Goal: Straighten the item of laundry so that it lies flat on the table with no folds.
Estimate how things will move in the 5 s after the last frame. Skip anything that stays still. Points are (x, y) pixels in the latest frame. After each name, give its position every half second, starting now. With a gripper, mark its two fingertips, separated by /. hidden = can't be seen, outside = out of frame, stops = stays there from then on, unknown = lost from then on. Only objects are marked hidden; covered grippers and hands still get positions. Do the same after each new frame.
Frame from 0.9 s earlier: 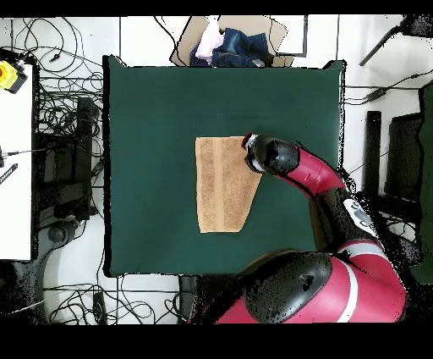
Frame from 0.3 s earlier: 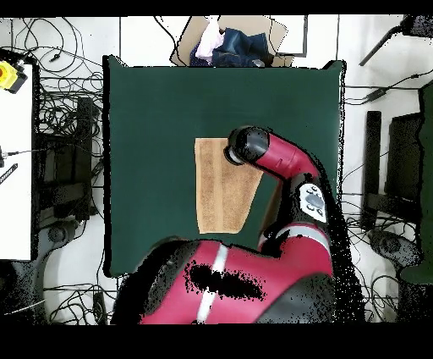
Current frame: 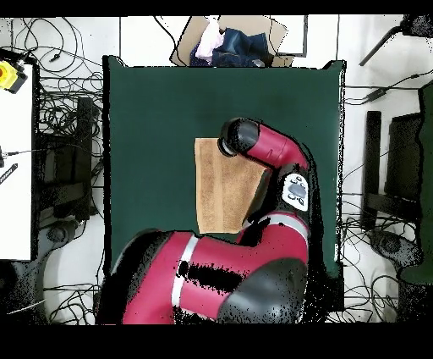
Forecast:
tan towel: (229, 178) (229, 178) (229, 178) (229, 178) (229, 175) (229, 164) (229, 157) (229, 155) (232, 152) stops
gripper: (238, 135)/(245, 144) (237, 131)/(244, 140) (237, 130)/(244, 139) (238, 130)/(244, 139) (238, 126)/(243, 136) (233, 109)/(238, 120) (231, 102)/(236, 113) (234, 103)/(238, 111) (242, 108)/(242, 108) (245, 112)/(245, 112) (249, 122)/(249, 122)

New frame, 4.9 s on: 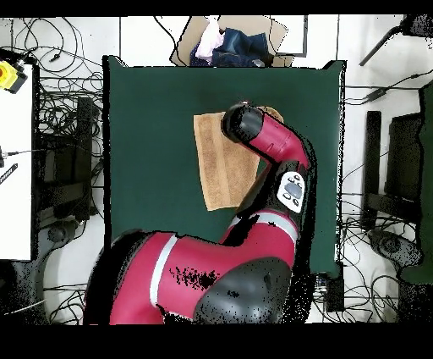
gripper: (250, 119)/(250, 119) (248, 128)/(248, 128) (254, 129)/(254, 129) (254, 130)/(259, 142) (269, 137)/(275, 149) (277, 142)/(282, 153) (272, 147)/(279, 159) (276, 150)/(283, 161) (290, 166)/(298, 177) (338, 192)/(346, 203) (358, 202)/(366, 212)

